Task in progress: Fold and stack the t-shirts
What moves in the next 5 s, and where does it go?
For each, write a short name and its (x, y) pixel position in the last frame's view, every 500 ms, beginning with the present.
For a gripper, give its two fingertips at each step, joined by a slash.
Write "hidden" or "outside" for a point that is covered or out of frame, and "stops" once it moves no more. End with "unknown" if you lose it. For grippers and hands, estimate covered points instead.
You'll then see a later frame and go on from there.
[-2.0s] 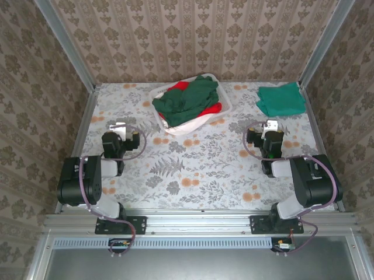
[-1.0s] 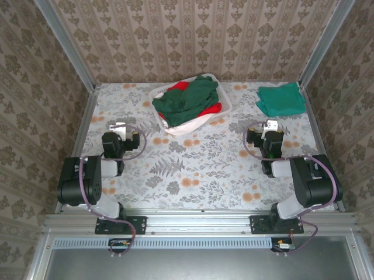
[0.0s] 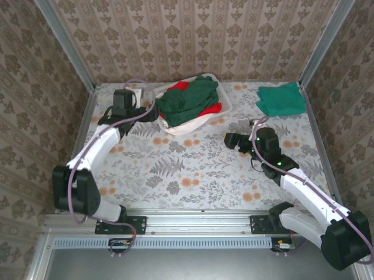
white plastic laundry basket: (191, 103) (191, 103) (188, 105) (185, 107) (182, 108) (161, 110) (154, 110) (139, 107) (114, 105) (102, 99) (102, 97)
dark green t-shirt: (187, 101) (187, 101) (185, 103) (183, 105) (181, 107) (158, 109) (150, 107) (136, 104) (112, 101) (100, 94) (101, 93)
red t-shirt: (189, 103) (189, 103) (187, 104) (184, 106) (182, 108) (160, 110) (152, 109) (137, 107) (114, 104) (103, 99) (103, 98)
white t-shirt: (188, 113) (188, 113) (186, 114) (185, 116) (184, 117) (163, 118) (155, 117) (140, 113) (117, 109) (106, 102) (106, 101)
robot's left gripper: (134, 109)/(154, 109) (157, 98)/(174, 104) (160, 111)/(177, 115) (156, 113)/(174, 115) (149, 116)/(167, 116) (126, 121)/(147, 120) (166, 123)/(179, 128) (147, 123)/(150, 123) (127, 118)/(129, 118) (125, 106)/(127, 107) (122, 103)/(129, 105)
robot's right gripper: (228, 134)/(246, 136) (217, 142)/(235, 145) (204, 125)/(220, 131) (205, 124)/(220, 131) (206, 120)/(217, 128) (184, 114)/(192, 121) (231, 125)/(244, 134) (244, 139)/(259, 147) (245, 140)/(260, 148) (245, 141)/(260, 150) (242, 142)/(259, 151)

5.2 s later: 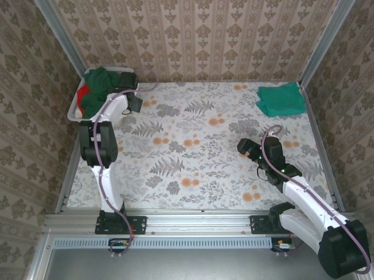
dark green t-shirt: (101, 93) (102, 93) (102, 93) (126, 95) (149, 104) (170, 133) (168, 134) (174, 129) (191, 122) (181, 155) (183, 159)
robot's left gripper: (119, 101)/(135, 106) (90, 92)/(110, 91) (103, 104)/(105, 104) (115, 77)/(117, 77) (172, 87)/(173, 88) (156, 122)/(177, 127) (162, 139)/(170, 140) (161, 127)/(161, 127) (143, 89)/(143, 89) (137, 117)/(145, 115) (152, 120)/(167, 121)
robot's right gripper: (242, 142)/(259, 151) (243, 140)/(259, 148) (243, 140)/(260, 147) (243, 141)/(260, 148) (240, 141)/(255, 147) (235, 142)/(247, 147) (201, 131)/(214, 134) (205, 129)/(206, 129) (260, 102)/(261, 102) (234, 104)/(234, 105) (203, 114)/(207, 114)

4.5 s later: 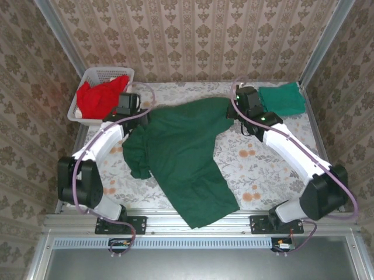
dark green t-shirt: (181, 155) (183, 159) (186, 163) (185, 159) (176, 139) (186, 143) (196, 147) (200, 149) (200, 149) (200, 150) (195, 155)
robot's left gripper: (138, 115)/(145, 115) (151, 120)/(167, 121) (185, 134)/(202, 140) (196, 123)/(197, 124) (158, 74)/(159, 74) (123, 43)/(124, 43) (144, 162)/(145, 162) (132, 161)/(149, 159) (147, 132)/(161, 131) (148, 139)/(149, 139) (118, 149)/(128, 144)
robot's right gripper: (234, 104)/(235, 104) (203, 114)/(207, 114) (226, 171)/(242, 172) (233, 189)/(238, 189) (232, 131)/(232, 131) (253, 72)/(254, 72) (258, 153)/(259, 153) (238, 149)/(248, 150) (226, 133)/(235, 135) (240, 130)/(249, 133) (241, 134)/(249, 137)

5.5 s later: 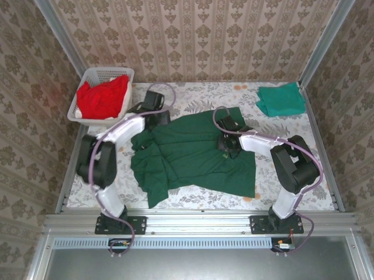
dark green t-shirt: (195, 155) (195, 155) (195, 155) (195, 155) (199, 147) (200, 143) (200, 141) stops
robot's left gripper: (155, 118)/(165, 118) (178, 114)/(179, 114) (153, 123)/(166, 123) (147, 131)/(147, 131) (164, 99)/(165, 99) (138, 129)/(157, 128) (141, 163)/(160, 165) (146, 175)/(161, 175) (143, 183)/(156, 182) (155, 175)/(163, 175) (160, 180)/(162, 180)
robot's right gripper: (221, 145)/(229, 146) (229, 152)/(238, 154) (230, 151)/(240, 153) (230, 152)/(239, 154) (232, 147)/(241, 150) (231, 127)/(240, 129) (233, 113)/(241, 115) (234, 102)/(242, 105) (222, 100)/(233, 103) (219, 154)/(232, 155) (224, 161)/(238, 162)

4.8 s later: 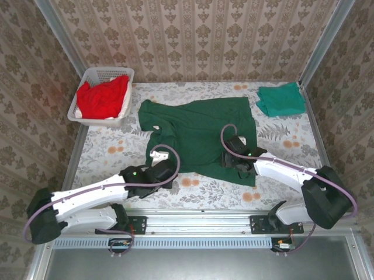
dark green t-shirt: (200, 139) (200, 139) (200, 139) (200, 139) (199, 141) (198, 142) (198, 143) (197, 144) (194, 146) stops
robot's left gripper: (166, 174)/(166, 174) (142, 174)/(161, 172) (169, 161)/(178, 162) (170, 170)/(171, 170) (162, 165)/(162, 165) (153, 173)/(164, 174) (155, 173)/(155, 173) (146, 168)/(146, 168) (139, 181)/(146, 179) (139, 151)/(157, 148) (148, 139)/(149, 139)
robot's right gripper: (225, 159)/(238, 160) (223, 160)/(236, 161) (223, 162)/(237, 163) (227, 161)/(241, 163) (231, 162)/(244, 165) (231, 163)/(244, 165) (231, 163)/(244, 165) (236, 159)/(249, 162) (229, 162)/(241, 164) (233, 162)/(246, 165) (222, 150)/(234, 151)

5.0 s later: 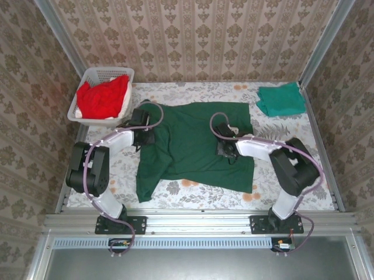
dark green t-shirt: (194, 146) (186, 146) (185, 147) (189, 144) (195, 136) (197, 134) stops
robot's left gripper: (148, 139)/(149, 139) (123, 146)/(124, 146) (126, 140)/(141, 137) (151, 125)/(163, 123) (160, 109)/(172, 107) (154, 113)/(166, 111) (148, 106)/(164, 104) (155, 116)/(170, 114) (156, 115)/(171, 113) stops
robot's right gripper: (222, 150)/(234, 151) (231, 144)/(242, 146) (212, 148)/(224, 149) (230, 152)/(242, 154) (200, 154)/(213, 152) (212, 158)/(223, 158) (194, 165)/(206, 161) (177, 179)/(180, 177) (175, 180)/(180, 175) (182, 181)/(182, 181) (157, 203)/(161, 198)

